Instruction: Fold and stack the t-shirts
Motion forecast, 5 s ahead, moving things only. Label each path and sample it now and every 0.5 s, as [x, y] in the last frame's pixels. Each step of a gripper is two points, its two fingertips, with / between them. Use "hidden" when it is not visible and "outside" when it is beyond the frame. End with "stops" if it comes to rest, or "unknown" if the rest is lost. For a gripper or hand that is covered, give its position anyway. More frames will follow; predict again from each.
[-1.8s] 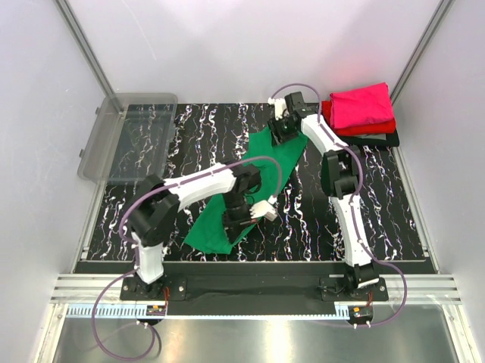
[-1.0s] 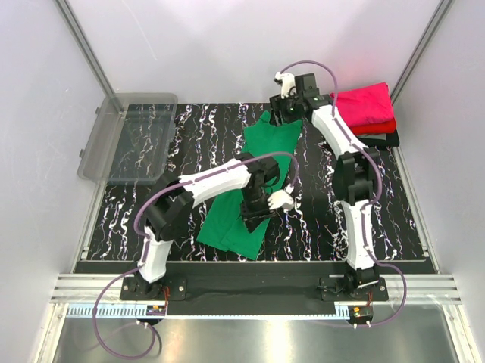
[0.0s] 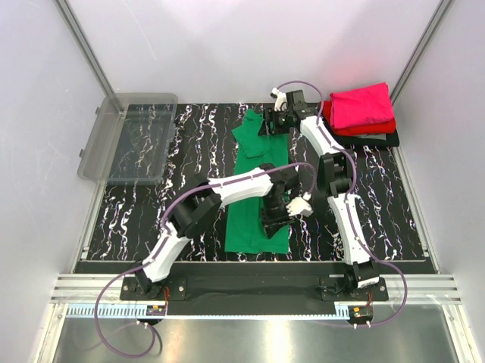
green t-shirt: [259, 184] [264, 183] [266, 183] [266, 183] [266, 183] [265, 178] [262, 168] [261, 156] [261, 152] stops
robot's left gripper: [269, 233]/[271, 238] [268, 216]/[271, 224] [214, 233]/[227, 230] [227, 248]/[241, 244] [235, 249]/[245, 245] [241, 248]/[241, 248] [235, 201]/[235, 201] [230, 171]/[230, 171] [233, 152]/[235, 152] [221, 161]/[234, 161] [231, 199]/[243, 196]
robot's right gripper: [258, 134]/[270, 133] [259, 134]/[271, 134] [285, 194]/[297, 202] [288, 234]/[302, 246] [294, 236]/[306, 244] [296, 241]/[296, 241] [294, 224]/[294, 224] [294, 165]/[294, 165] [289, 142]/[289, 143] [296, 163]/[302, 167] [295, 182]/[301, 187]

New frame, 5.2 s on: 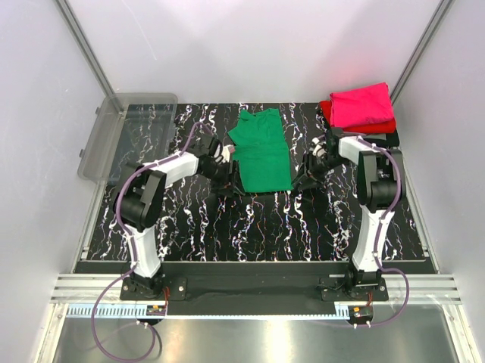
green t-shirt: [261, 152] [261, 152] [262, 151] [264, 153] [266, 157] [264, 151] [262, 144] [261, 143] [261, 143] [260, 143] [267, 140]
robot's left gripper: [232, 196]/[245, 193] [236, 192]/[245, 190] [239, 190]/[239, 190] [240, 174]/[240, 174] [240, 178]/[240, 178] [241, 142]/[241, 142] [231, 121]/[243, 121] [224, 119]/[236, 121] [221, 143]/[232, 144] stops
robot's right gripper: [292, 184]/[298, 189] [285, 183]/[291, 188] [289, 190]/[289, 190] [295, 178]/[295, 178] [297, 179]/[297, 179] [291, 138]/[291, 138] [285, 127]/[292, 131] [283, 123]/[295, 131] [280, 138]/[290, 147] [278, 140]/[284, 146] [278, 146]/[278, 146]

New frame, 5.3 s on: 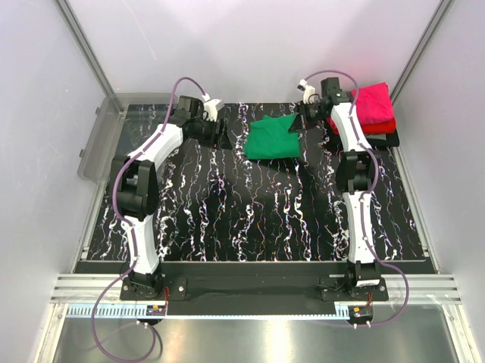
green t-shirt: [273, 138] [313, 123] [327, 111] [346, 96] [354, 91] [363, 92] [362, 94] [362, 94] stops
robot's left gripper: [219, 145]/[231, 148] [224, 141]/[235, 144] [226, 140]/[237, 144] [231, 141]/[243, 145] [234, 142]/[245, 146] [235, 143]/[247, 148] [236, 148]/[248, 154] [234, 147]/[248, 155] [220, 117]/[240, 131] [221, 132]/[240, 144] [226, 135]/[245, 147]
robot's right gripper: [291, 130]/[291, 130] [320, 112]/[320, 112] [337, 96]/[337, 96] [362, 83]/[362, 83] [369, 79]/[369, 79] [380, 87]/[380, 87] [381, 84]/[381, 84] [377, 75]/[403, 65] [339, 90]/[356, 94] [341, 89]/[350, 99] [351, 66]/[361, 73]

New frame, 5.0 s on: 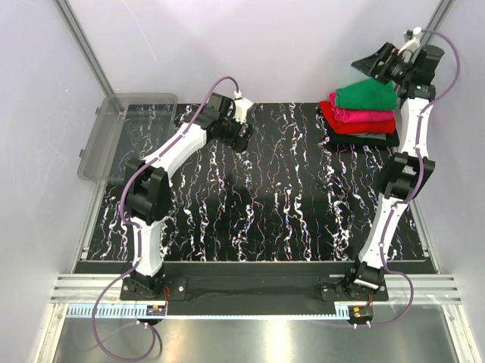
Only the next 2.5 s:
robot's left gripper: [227, 135]/[245, 147] [227, 138]/[245, 150] [231, 139]/[249, 152] [229, 138]/[247, 151] [217, 126]/[237, 139] [208, 111]/[231, 121]
robot's right gripper: [353, 63]/[364, 69] [358, 89]/[375, 93] [356, 94]/[373, 98] [354, 101]/[372, 105] [360, 80]/[382, 78] [310, 111]/[332, 108]

